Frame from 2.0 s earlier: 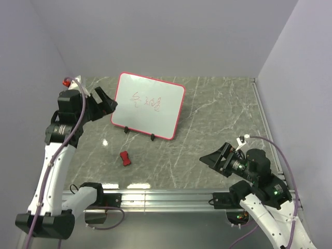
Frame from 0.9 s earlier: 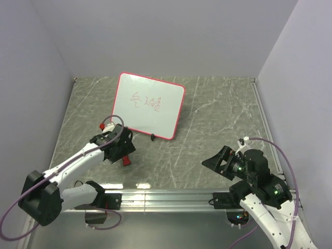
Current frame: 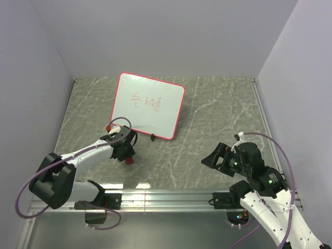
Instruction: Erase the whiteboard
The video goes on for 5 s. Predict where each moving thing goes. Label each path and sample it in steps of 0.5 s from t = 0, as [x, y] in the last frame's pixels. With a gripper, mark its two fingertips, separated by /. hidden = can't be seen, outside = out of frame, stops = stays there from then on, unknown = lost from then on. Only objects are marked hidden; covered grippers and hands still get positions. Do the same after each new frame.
red bone-shaped eraser: [128, 157] [131, 149] [145, 115] [154, 104] [159, 102] [161, 102] [147, 97] [148, 96] [161, 102] [152, 111] [155, 110]
robot's left gripper: [126, 158]/[131, 155] [132, 148]/[132, 148] [145, 109]/[145, 109] [156, 103]/[157, 103] [160, 101]/[160, 101] [162, 101]/[162, 101] [149, 97]/[149, 97] [148, 95]/[148, 95] [162, 101]/[162, 101] [151, 112]/[152, 112] [156, 112]/[156, 112]
robot's right gripper: [202, 161]/[215, 167] [194, 149]/[208, 154] [180, 101]/[190, 107] [174, 89]/[183, 94] [178, 91]/[182, 93] [178, 93]/[180, 94] [179, 96]/[181, 97] [180, 96]/[182, 97] [180, 98]/[182, 99] stops

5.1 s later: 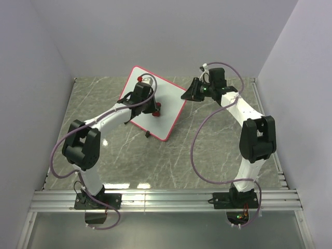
red bone-shaped eraser: [157, 109] [159, 106] [158, 117] [148, 99] [138, 95] [133, 97] [154, 104] [138, 107] [134, 99] [140, 84] [130, 88]
robot's left gripper: [157, 109]/[158, 109] [160, 104]/[160, 104] [159, 116]/[159, 116] [149, 99]/[149, 99] [137, 95]/[137, 94] [134, 97]/[134, 97] [160, 106]/[160, 106] [140, 104]/[141, 104] [133, 97]/[134, 97] [145, 83]/[145, 83] [126, 90]/[126, 90]
robot's right gripper: [182, 98]/[183, 98] [182, 98]/[184, 99] [182, 98]/[183, 99] [181, 99]/[182, 99] [179, 100]/[181, 100] [179, 100]/[180, 100] [179, 100]/[180, 100] [177, 100]/[178, 100] stops

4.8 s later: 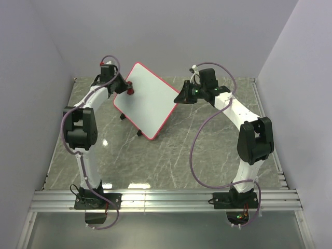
red bone-shaped eraser: [130, 88] [131, 88] [137, 91] [128, 115] [123, 137] [137, 136] [151, 136] [143, 146] [139, 152] stops
robot's left gripper: [131, 88]/[131, 88] [131, 88]/[131, 88] [137, 89]/[137, 89] [129, 102]/[129, 102] [124, 137]/[124, 137] [138, 132]/[138, 132] [152, 137]/[152, 137] [146, 144]/[146, 144] [123, 148]/[141, 146] [120, 101]/[140, 94] [108, 102]/[127, 95]
robot's right gripper: [175, 102]/[176, 102] [175, 102]/[176, 102] [174, 103]/[178, 103] [174, 104]/[184, 105] [184, 98]/[196, 97] [187, 106]/[199, 105] [190, 105]/[201, 105] [193, 105]/[205, 104] [197, 112]/[212, 111] [203, 128]/[215, 129] [209, 134]/[220, 136]

